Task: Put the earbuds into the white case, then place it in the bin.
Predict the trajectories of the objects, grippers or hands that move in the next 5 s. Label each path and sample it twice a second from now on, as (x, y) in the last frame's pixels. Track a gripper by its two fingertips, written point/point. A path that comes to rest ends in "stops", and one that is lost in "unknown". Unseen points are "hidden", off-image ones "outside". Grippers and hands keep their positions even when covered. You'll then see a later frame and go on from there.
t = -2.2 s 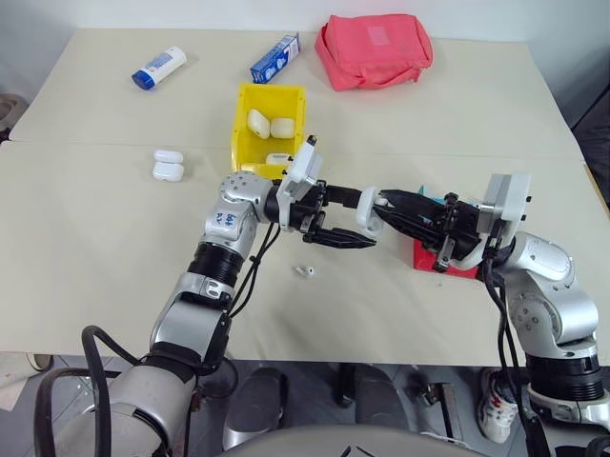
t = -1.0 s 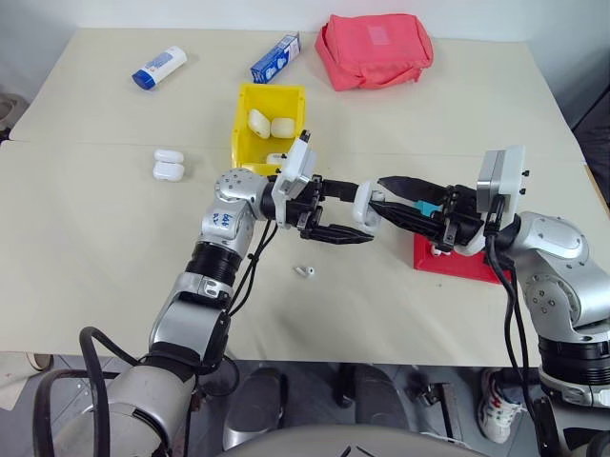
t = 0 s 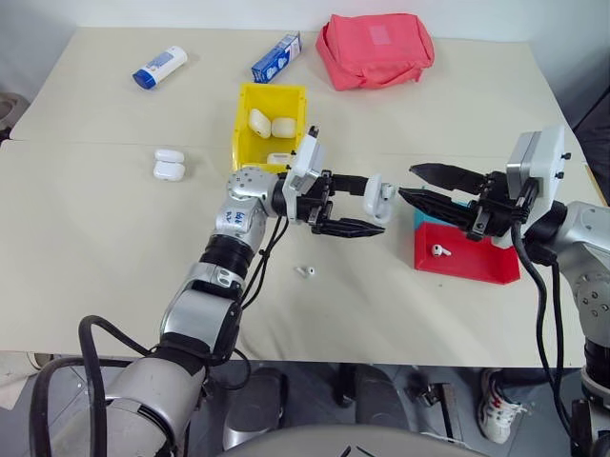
white earbud case: (379, 201) (378, 199) (374, 196) (366, 198) (366, 207) (367, 209) (365, 206) (363, 204) stops
white earbud: (387, 191) (386, 189) (382, 188) (374, 189) (373, 199) (373, 200) (371, 197) (369, 195) stops
white earbud: hidden hidden (466, 212) (468, 212) (462, 208) (459, 206) (455, 205) (453, 204) (450, 203) (447, 202) (443, 196)
yellow plastic bin: (270, 130) (272, 131) (274, 131) (274, 130) (267, 131) (263, 132) (259, 132) (257, 133) (254, 134) stops
left gripper: (382, 188)/(385, 229) (380, 185)/(384, 228) (376, 183)/(381, 226) (367, 184)/(374, 227) (367, 193)/(374, 237) (368, 195)/(375, 239) (366, 192)/(374, 237) (364, 190)/(372, 235) stops
right gripper: (410, 169)/(398, 190) (506, 229)/(470, 251) (593, 278)/(536, 302) (572, 220)/(523, 251) (524, 176)/(490, 209) (483, 184)/(465, 209) (466, 184)/(454, 206) (458, 188)/(448, 209) (453, 194)/(445, 210) (447, 196)/(441, 207) (440, 191)/(436, 200)

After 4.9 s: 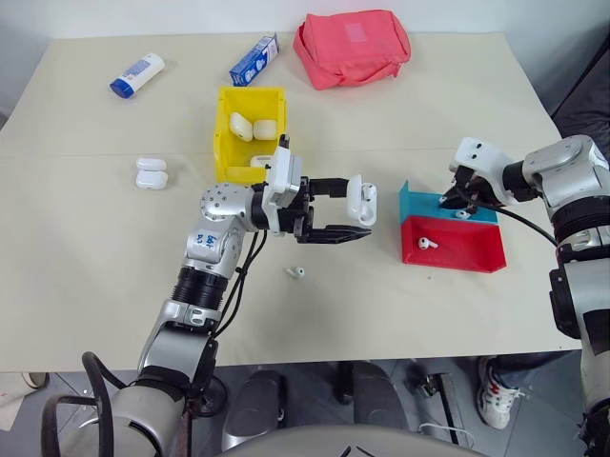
white earbud case: (362, 202) (362, 202) (377, 202) (377, 207) (375, 206) (371, 203) (371, 203) (372, 204) (372, 204) (372, 205) (363, 207)
white earbud: (368, 192) (368, 191) (384, 192) hidden hidden hidden hidden (380, 192) (380, 193) (379, 194) (372, 197)
white earbud: (446, 201) (430, 175) (396, 202) (375, 195) (378, 191) (378, 193) (375, 199) (377, 205) (378, 207) (379, 208) (371, 211)
left gripper: (363, 188)/(372, 231) (363, 188)/(372, 231) (379, 190)/(386, 230) (380, 197)/(387, 237) (378, 195)/(385, 235) (375, 192)/(382, 232) (375, 192)/(381, 232) (375, 193)/(382, 233) (375, 194)/(381, 233) (375, 194)/(380, 233) (367, 196)/(374, 235)
right gripper: (443, 197)/(439, 205) (427, 169)/(423, 181) (394, 192)/(388, 211) (374, 186)/(366, 203) (378, 182)/(369, 199) (379, 185)/(370, 201) (377, 191)/(367, 206) (379, 199)/(369, 213) (380, 200)/(371, 215) (381, 201)/(373, 215) (372, 205)/(363, 219)

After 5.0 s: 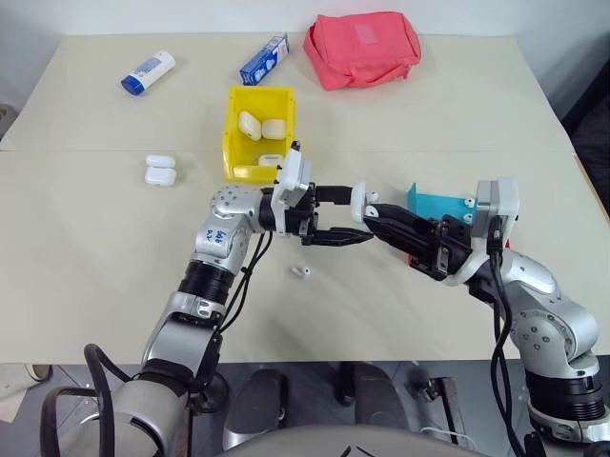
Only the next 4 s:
white earbud case: (363, 207) (358, 199) (359, 201) (360, 206) (363, 212) (364, 202) (355, 174) (304, 142) (288, 131)
yellow plastic bin: (259, 133) (259, 133) (260, 133) (264, 131) (267, 129) (268, 129) (270, 129) (271, 131) (277, 131)
left gripper: (367, 196)/(374, 235) (360, 189)/(366, 228) (363, 188)/(366, 229) (366, 192)/(364, 231) (370, 198)/(365, 235) (370, 188)/(368, 224) (358, 161)/(360, 195) (300, 130)/(318, 156) (274, 115)/(305, 142)
right gripper: (372, 205)/(363, 219) (374, 201)/(362, 224) (384, 208)/(373, 231) (388, 205)/(383, 218) (365, 193)/(364, 197) (387, 196)/(384, 204) (449, 196)/(440, 213) (458, 187)/(440, 221) (457, 182)/(437, 222)

